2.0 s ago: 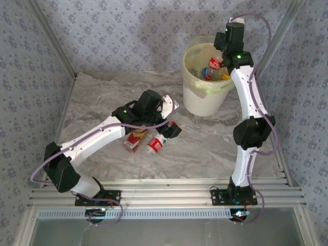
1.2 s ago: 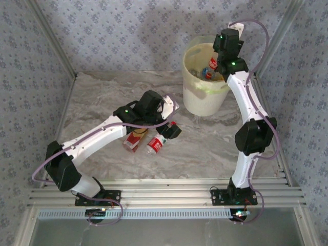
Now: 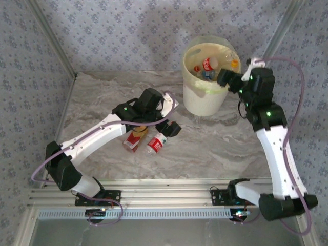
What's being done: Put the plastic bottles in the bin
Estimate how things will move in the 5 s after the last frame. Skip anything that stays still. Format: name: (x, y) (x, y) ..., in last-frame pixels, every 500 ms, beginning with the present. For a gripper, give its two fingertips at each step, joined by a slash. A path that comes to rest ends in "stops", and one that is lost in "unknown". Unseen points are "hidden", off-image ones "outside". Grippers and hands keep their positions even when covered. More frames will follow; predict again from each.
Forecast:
water bottle with red and white label: (159, 139) (159, 139) (159, 139) (160, 139) (164, 138) (174, 135) (184, 132) (189, 130) (191, 129) (201, 119) (211, 105)
robot's left gripper: (167, 115)/(179, 128) (154, 127)/(169, 138) (147, 141)/(161, 150) (149, 145)/(160, 152) (157, 145)/(165, 149) (174, 142)/(180, 145) (179, 141)/(185, 144) (180, 141)/(186, 145) (181, 140)/(187, 144) (179, 125)/(191, 134) (168, 105)/(179, 117)
robot's right gripper: (224, 71)/(244, 77) (204, 116)/(218, 120) (200, 127)/(212, 133) (199, 128)/(211, 133) (198, 128)/(210, 136) (192, 121)/(200, 129) (189, 120)/(196, 125) (189, 119)/(197, 125) (190, 120)/(196, 124) (194, 114)/(199, 118) (210, 98)/(216, 100)

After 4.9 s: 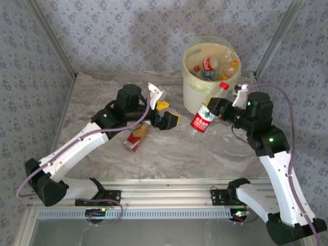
water bottle with red and white label: (209, 110) (225, 72) (218, 44) (207, 47) (203, 54) (200, 57) stops
tea bottle with red and gold label: (136, 137) (136, 137) (136, 137) (136, 137) (136, 137) (136, 137) (136, 137) (136, 137) (136, 137) (137, 137) (151, 129)
robot's left gripper: (168, 106)/(180, 117) (155, 101)/(168, 114) (148, 102)/(163, 114) (146, 102)/(162, 113) (146, 102)/(162, 113) (146, 103)/(161, 112) (146, 104)/(161, 114) (136, 118)/(153, 124) (127, 134)/(144, 138) (127, 141)/(142, 145) (139, 140)/(149, 142)
robot's right gripper: (208, 101)/(214, 104) (226, 62)/(235, 65) (221, 33)/(229, 37) (207, 39)/(214, 42) (204, 41)/(216, 48) (212, 40)/(227, 48) (209, 85)/(226, 90) (200, 121)/(213, 125) (197, 126)/(210, 129) (197, 126)/(210, 129) (196, 123)/(208, 127)

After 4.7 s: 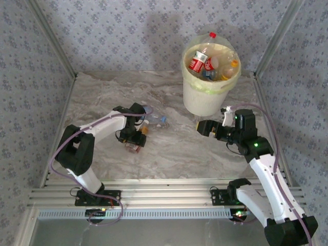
tea bottle with red and gold label: (138, 137) (159, 123) (177, 114) (183, 115) (185, 113) (197, 102) (210, 92) (221, 59) (212, 54) (205, 60) (198, 68)
robot's left gripper: (128, 142)/(140, 145) (145, 135)/(154, 137) (168, 120)/(174, 124) (175, 123)/(178, 126) (174, 122)/(179, 127) (163, 112)/(170, 122) (153, 106)/(163, 119) (153, 104)/(163, 117) (154, 105)/(164, 118) stops
robot's right gripper: (197, 126)/(210, 129) (195, 120)/(206, 126) (187, 108)/(196, 114) (178, 106)/(188, 110) (180, 107)/(187, 109) (185, 109)/(192, 111) (204, 89)/(215, 91) (216, 53)/(230, 54) (213, 42)/(225, 44) (197, 53)/(208, 54) (188, 56)/(205, 56)

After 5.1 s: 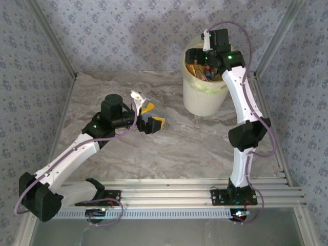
water bottle with blue label and cap: (148, 114) (148, 114) (148, 114) (148, 114) (148, 115) (149, 117) (148, 119) (148, 122) (148, 122) (148, 122) (153, 126)
robot's left gripper: (154, 107)/(164, 120) (151, 106)/(163, 120) (149, 112)/(160, 126) (144, 111)/(152, 126) (144, 109)/(150, 124) (144, 108)/(150, 123) (144, 115)/(152, 128) (141, 120)/(152, 130) (140, 124)/(152, 132) (139, 127)/(152, 133) (144, 131)/(154, 136)
robot's right gripper: (189, 56)/(207, 56) (192, 76)/(212, 74) (200, 124)/(216, 123) (200, 135)/(215, 135) (200, 139)/(216, 139) (200, 139)/(216, 140) (200, 139)/(216, 140) (200, 140)/(216, 140) (200, 140)/(216, 141) (201, 139)/(217, 141) (202, 136)/(217, 140)

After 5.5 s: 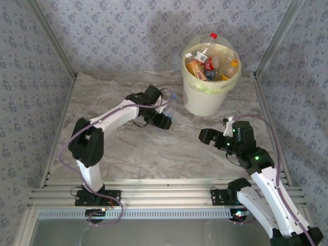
water bottle with blue label and cap: (167, 113) (177, 111) (187, 110) (188, 113) (190, 117) (190, 118) (195, 115) (208, 99) (218, 76) (222, 62) (218, 62)
robot's left gripper: (160, 124)/(168, 127) (178, 114)/(184, 118) (185, 123)/(187, 129) (186, 126)/(188, 132) (187, 129)/(188, 135) (187, 129)/(188, 137) (177, 115)/(182, 129) (171, 108)/(178, 125) (169, 107)/(176, 124) (169, 108)/(177, 125) (169, 110)/(177, 127)
robot's right gripper: (200, 133)/(214, 138) (197, 121)/(207, 124) (192, 116)/(201, 118) (188, 114)/(196, 115) (186, 111)/(193, 113) (186, 110)/(192, 112) (191, 110)/(197, 110) (206, 90)/(216, 91) (218, 61)/(232, 63) (217, 51)/(230, 53) (213, 54)/(225, 55)

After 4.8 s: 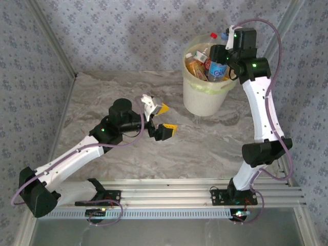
water bottle with blue label and cap: (219, 61) (217, 65) (214, 68) stops
robot's left gripper: (169, 110)/(177, 126) (169, 111)/(177, 127) (169, 110)/(177, 127) (167, 108)/(176, 125) (163, 105)/(174, 121) (146, 104)/(162, 115) (98, 115)/(118, 114) (92, 120)/(111, 119) (92, 122)/(110, 121) (92, 117)/(109, 115) (93, 118)/(110, 116)
robot's right gripper: (214, 51)/(227, 52) (210, 58)/(224, 59) (202, 60)/(221, 60) (207, 68)/(227, 69) (214, 99)/(234, 99) (220, 117)/(239, 119) (220, 122)/(238, 124) (220, 117)/(238, 119) stops

